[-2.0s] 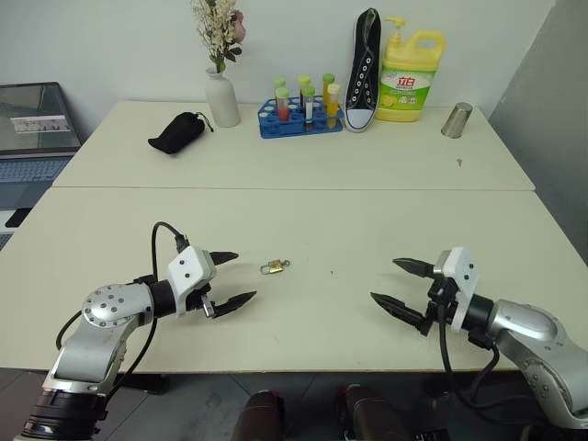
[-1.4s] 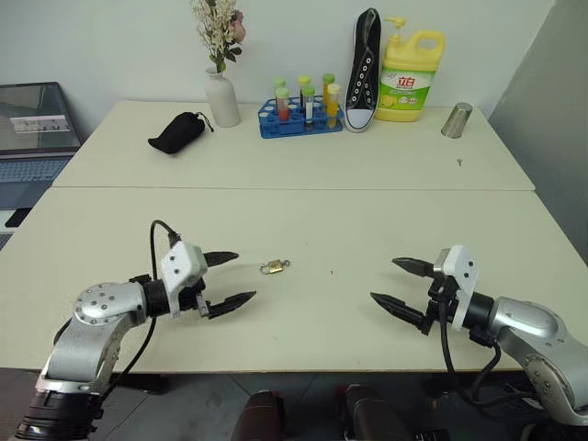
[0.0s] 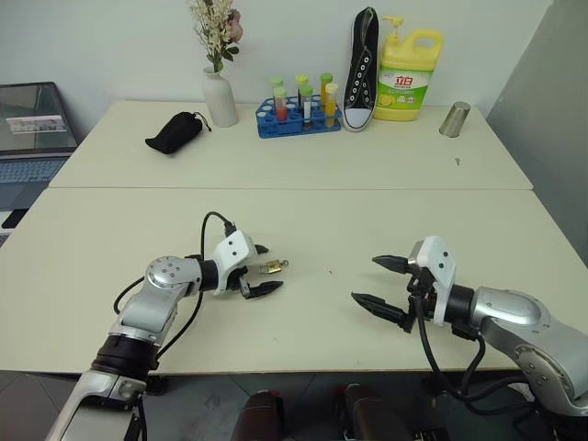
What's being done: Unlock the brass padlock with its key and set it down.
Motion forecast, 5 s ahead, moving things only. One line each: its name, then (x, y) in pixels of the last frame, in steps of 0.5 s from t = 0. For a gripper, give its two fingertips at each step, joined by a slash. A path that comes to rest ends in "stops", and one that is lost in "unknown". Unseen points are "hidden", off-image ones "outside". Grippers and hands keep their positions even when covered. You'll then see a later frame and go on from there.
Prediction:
brass padlock: (272, 267) (274, 269) (286, 266) (329, 254) (331, 264) (330, 260) (329, 257) (326, 256) (330, 257) stops
small silver key: (285, 264) (287, 266) (299, 265) (345, 255) (347, 267) (346, 263) (344, 259) (342, 258) (345, 259) stops
left gripper: (269, 250)/(284, 282) (278, 261)/(285, 276) (291, 260)/(295, 273) (339, 246)/(337, 262) (342, 256)/(337, 269) (341, 252)/(336, 266) (340, 249)/(335, 263) (336, 248)/(333, 263) (340, 248)/(335, 264) stops
right gripper: (372, 259)/(351, 294) (369, 263)/(349, 298) (378, 262)/(355, 296) (398, 259)/(369, 290) (386, 246)/(360, 274) (371, 251)/(354, 270) (357, 255)/(349, 265) (357, 253)/(354, 263) (353, 249)/(341, 272) (345, 256)/(344, 261) (346, 256)/(345, 259)

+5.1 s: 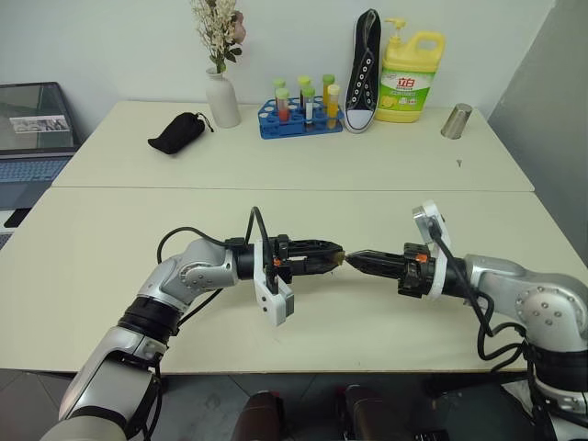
brass padlock: (333, 257) (333, 256) (334, 257) (336, 258) (337, 257) (337, 255) (339, 253) (342, 252) (339, 250) (342, 248) (344, 250)
left gripper: (343, 248)/(339, 264) (342, 247)/(338, 263) (344, 248)/(340, 264) (346, 249)/(342, 265) (346, 248)/(342, 265) (345, 249)/(340, 276) (341, 239)/(338, 265) (334, 217)/(337, 224) (336, 249)/(340, 249) (338, 253)/(342, 255) (341, 248)/(344, 246)
right gripper: (346, 256)/(345, 259) (345, 256)/(345, 258) (350, 250)/(342, 264) (352, 245)/(339, 268) (342, 249)/(336, 257) (343, 250)/(336, 257) (346, 249)/(339, 257) (353, 248)/(349, 257) stops

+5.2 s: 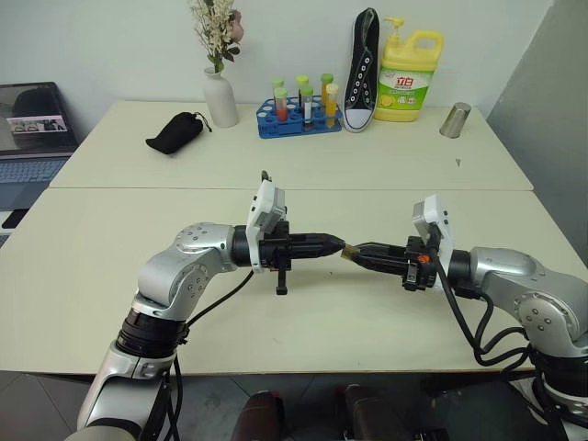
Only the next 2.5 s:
brass padlock: (345, 250) (345, 250) (346, 257) (345, 273) (348, 286) (349, 290)
left gripper: (342, 245)/(345, 243) (340, 243)/(344, 240) (318, 248)/(316, 269) (307, 254)/(300, 302) (311, 266)/(302, 315) (314, 270)/(305, 321)
right gripper: (354, 247)/(350, 256) (354, 248)/(350, 257) (355, 255)/(351, 265) (353, 272)/(348, 280) (352, 286)/(347, 293) (351, 291)/(345, 296)

